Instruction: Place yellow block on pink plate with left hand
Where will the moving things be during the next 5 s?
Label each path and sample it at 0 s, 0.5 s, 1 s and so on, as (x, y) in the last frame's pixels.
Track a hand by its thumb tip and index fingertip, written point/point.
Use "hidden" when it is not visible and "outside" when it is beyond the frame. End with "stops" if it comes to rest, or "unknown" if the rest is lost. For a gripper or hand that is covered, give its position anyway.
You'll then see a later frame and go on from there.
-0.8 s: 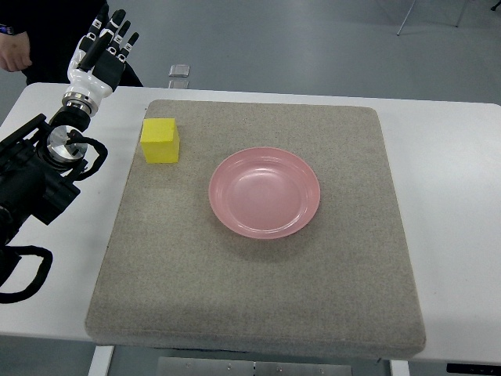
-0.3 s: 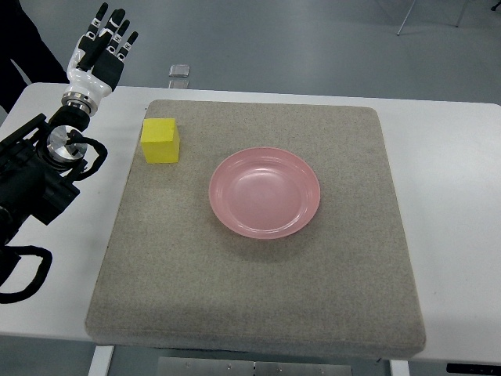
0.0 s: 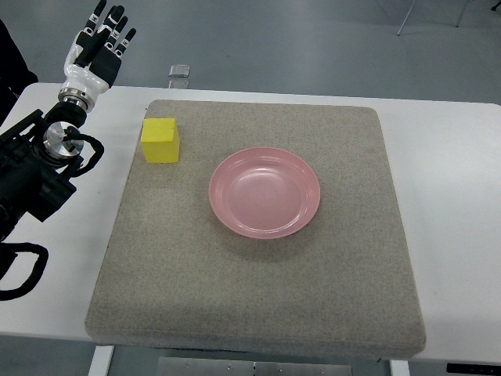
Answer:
yellow block: (160, 141) (160, 141) (160, 141) (160, 141) (160, 141) (160, 141) (160, 141) (160, 141) (160, 141) (174, 140) (214, 144)
black and white robot hand: (121, 8)/(104, 1) (169, 26)/(148, 3) (186, 61)/(178, 22) (197, 92)/(201, 42) (182, 109)/(199, 63) (168, 127)/(197, 85) (161, 138)/(191, 103) (157, 147)/(184, 121) (160, 148)/(180, 128) (174, 147)/(192, 130) (211, 153)/(233, 135)

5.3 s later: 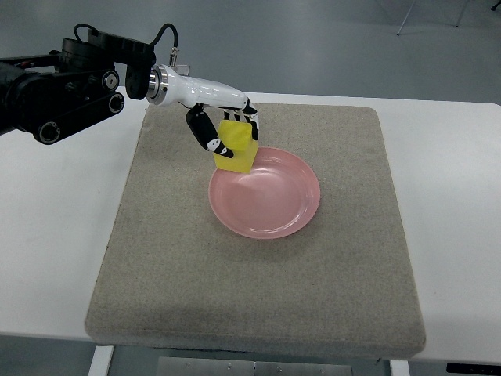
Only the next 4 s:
yellow block: (236, 146) (262, 178) (257, 183) stops
black and white robot hand: (232, 156)/(256, 139) (257, 187)/(283, 172) (252, 193)/(277, 179) (244, 196)/(293, 165) (222, 169)/(270, 130) (181, 128)/(215, 82) (170, 103)/(181, 56) (170, 92)/(160, 50) (175, 53)/(154, 22)

